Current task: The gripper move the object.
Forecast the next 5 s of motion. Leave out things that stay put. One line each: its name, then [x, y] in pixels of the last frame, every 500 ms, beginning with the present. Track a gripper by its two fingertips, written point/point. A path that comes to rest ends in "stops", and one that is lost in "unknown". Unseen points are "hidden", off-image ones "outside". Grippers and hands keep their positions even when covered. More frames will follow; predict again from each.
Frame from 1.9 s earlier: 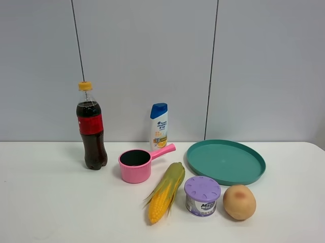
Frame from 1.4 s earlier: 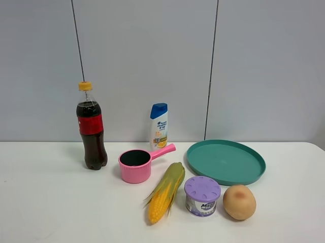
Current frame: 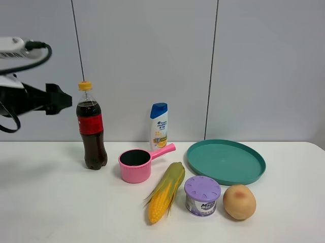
cola bottle with red label and yellow cap: [91, 129] [91, 129] [91, 129] [91, 129] [91, 129] [91, 129] [91, 129] [90, 129] [88, 122] [112, 71] [145, 23]
black robot gripper: [71, 102]/[57, 101] [96, 114]/[73, 112] [100, 128]/[77, 126] [100, 125]/[79, 123] [102, 120]/[81, 119] [105, 116]/[84, 114] [110, 120]/[88, 118] [106, 127]/[88, 125] [104, 122]/[86, 119] [129, 69]/[108, 68] [163, 18]/[140, 18]

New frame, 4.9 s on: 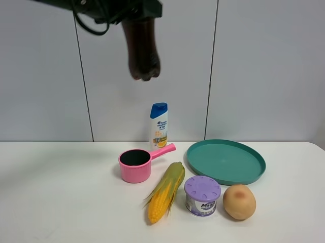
cola bottle with red label and yellow cap: [138, 17] [183, 50] [227, 84] [229, 112] [220, 127] [221, 126] [220, 130] stops
black robot gripper: [156, 13]/[133, 13] [199, 47]/[175, 47] [241, 82]/[217, 80] [241, 115]/[218, 113] [232, 129]/[210, 127] [232, 129]/[211, 126] [232, 129]/[210, 127] [238, 125]/[211, 123] [245, 113]/[212, 111] [239, 80]/[206, 78] [233, 24]/[198, 23]

